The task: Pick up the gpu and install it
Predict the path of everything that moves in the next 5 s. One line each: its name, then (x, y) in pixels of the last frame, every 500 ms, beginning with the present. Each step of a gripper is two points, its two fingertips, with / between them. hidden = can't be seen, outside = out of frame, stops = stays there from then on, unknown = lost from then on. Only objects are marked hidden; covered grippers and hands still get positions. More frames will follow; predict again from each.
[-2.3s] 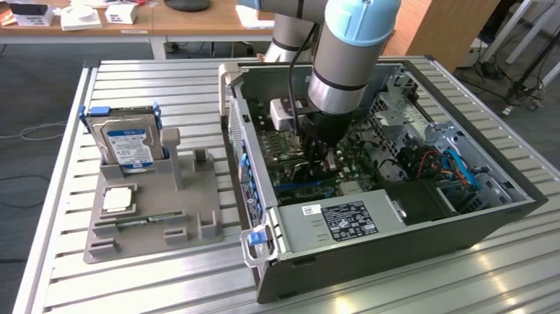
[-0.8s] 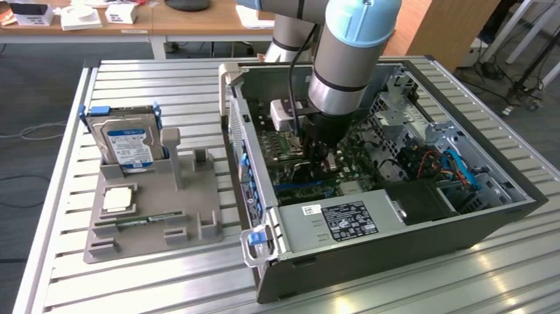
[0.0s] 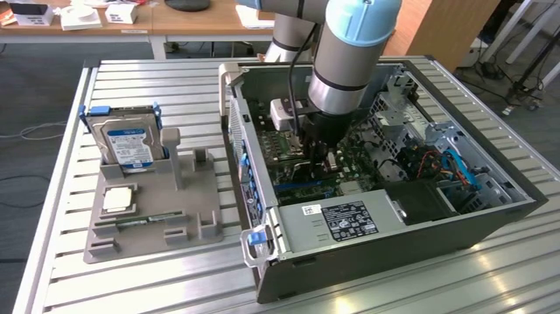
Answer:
gripper: (316, 178)/(310, 165) (317, 174)/(310, 160) (318, 169)/(311, 155) (320, 163)/(312, 149) (321, 157)/(312, 143) (322, 154)/(313, 140) (322, 154)/(313, 140) (322, 154)/(313, 140) (321, 152)/(314, 141) stops

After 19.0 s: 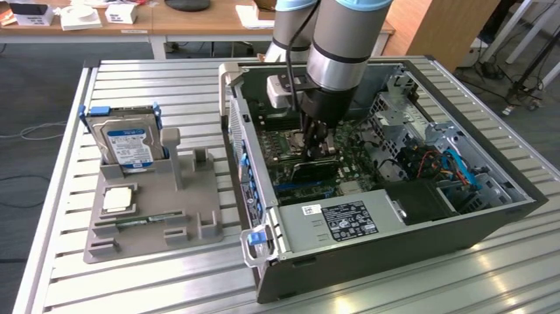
gripper: (308, 161)/(306, 159) (304, 161)/(303, 158) (301, 161)/(299, 158) (297, 161)/(296, 158) (296, 161)/(294, 159) (293, 162)/(291, 160) (286, 163)/(284, 160) (284, 163)/(283, 160) stops

